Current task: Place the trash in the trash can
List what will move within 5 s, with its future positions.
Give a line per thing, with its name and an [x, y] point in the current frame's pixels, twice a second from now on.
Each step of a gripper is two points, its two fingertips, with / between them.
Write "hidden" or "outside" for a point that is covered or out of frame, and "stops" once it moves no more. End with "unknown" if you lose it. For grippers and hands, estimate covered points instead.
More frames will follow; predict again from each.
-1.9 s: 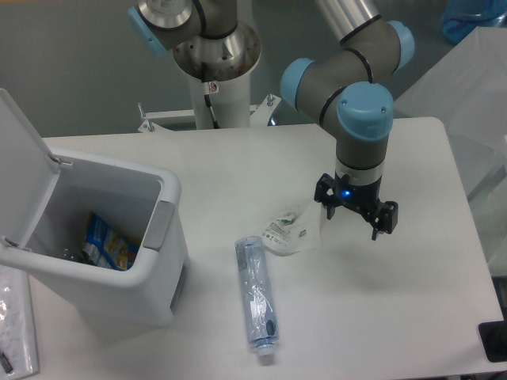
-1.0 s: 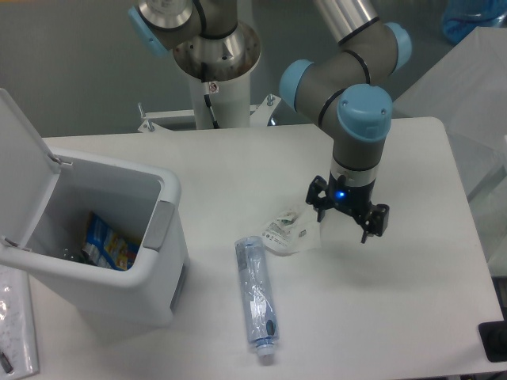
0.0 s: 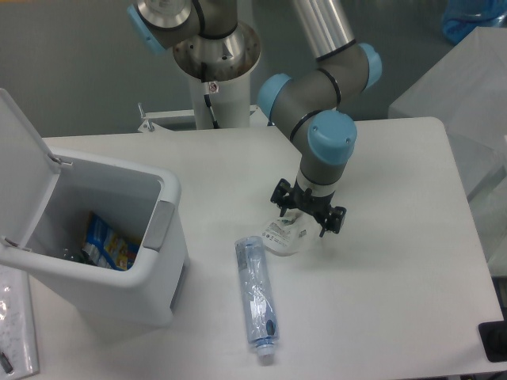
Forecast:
white plastic wrapper: [290, 233] [289, 243] [301, 249] [307, 246] [242, 228] [178, 210] [113, 192] [90, 235] [121, 255] stops
gripper: [320, 233]/[284, 215] [318, 241]/[291, 227] [310, 237]/[310, 237] [319, 237]/[319, 237] [249, 227]/[249, 227] [194, 207]/[194, 207] [123, 184]/[123, 184] [137, 198]/[84, 161] [203, 231]/[147, 200] [293, 302]/[240, 283] [312, 334]/[262, 328]

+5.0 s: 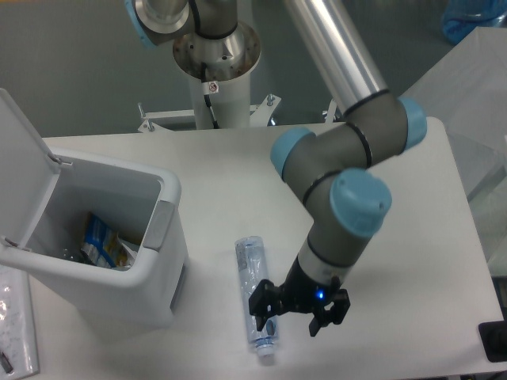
clear plastic bottle: [257, 296] [257, 296] [257, 296] [257, 295] [258, 292] [260, 295] [263, 295] [253, 292] [222, 268] [175, 223] [98, 210]
gripper: [312, 334]/[262, 328] [305, 331]/[259, 329] [302, 346]/[257, 345] [301, 346]/[257, 345] [283, 346]/[260, 345] [272, 345]/[270, 345] [272, 348]/[272, 348] [267, 356]/[267, 356] [217, 324]/[217, 324] [161, 243]/[161, 243] [66, 241]/[66, 241]

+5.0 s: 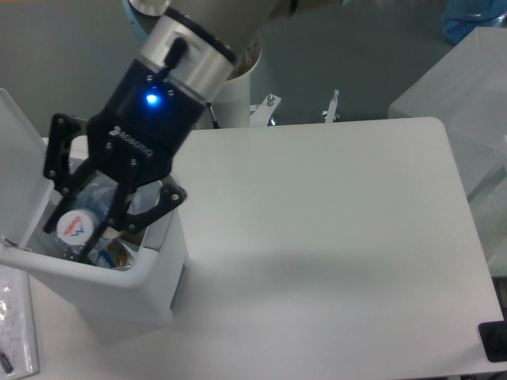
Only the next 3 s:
clear plastic bottle: [98, 210] [93, 224] [97, 236] [135, 241] stops
gripper: [66, 241]/[66, 241] [64, 257]/[62, 255] [74, 268]/[60, 256] [117, 264]/[71, 220] [295, 262]/[237, 234] [363, 270]/[307, 247] [413, 255]/[359, 243]

